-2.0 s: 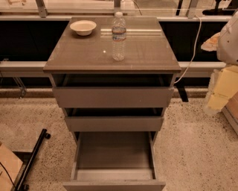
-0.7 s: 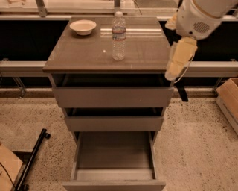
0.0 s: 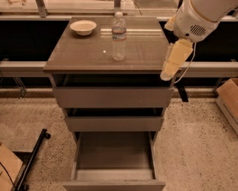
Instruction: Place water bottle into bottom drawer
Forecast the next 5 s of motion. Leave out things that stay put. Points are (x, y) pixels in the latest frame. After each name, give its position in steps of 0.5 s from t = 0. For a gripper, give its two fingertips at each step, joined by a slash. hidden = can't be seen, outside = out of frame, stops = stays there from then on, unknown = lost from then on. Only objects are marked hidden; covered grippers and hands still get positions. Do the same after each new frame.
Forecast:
clear plastic water bottle: (119, 37) (119, 37) (119, 37) (119, 37) (119, 37) (120, 37) (122, 36) (135, 31) (138, 43) (136, 64) (128, 82)
robot gripper with yellow fingers: (164, 78)/(165, 27) (143, 63)/(152, 20) (125, 47)/(136, 14) (118, 40)/(129, 14) (112, 39)/(122, 16) (108, 37)/(118, 19) (112, 33)/(118, 23) (123, 27)/(129, 16) (125, 42)/(132, 26) (122, 66)/(130, 44) (115, 85)/(122, 63)

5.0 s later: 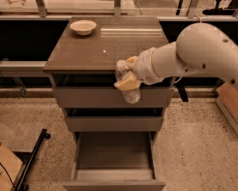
clear plastic water bottle: (128, 82) (123, 88) (120, 95) (118, 109) (116, 123) (121, 133) (122, 138) (120, 142) (118, 147) (119, 150) (120, 153)
robot gripper with yellow fingers: (115, 85)/(122, 63) (111, 90)/(119, 71) (109, 97)/(116, 78) (108, 111)/(115, 94) (107, 123)/(114, 110) (113, 133)/(121, 120) (115, 137)/(122, 125) (112, 140)/(120, 129) (111, 145)/(118, 135) (111, 155)/(123, 139) (111, 165)/(128, 144)

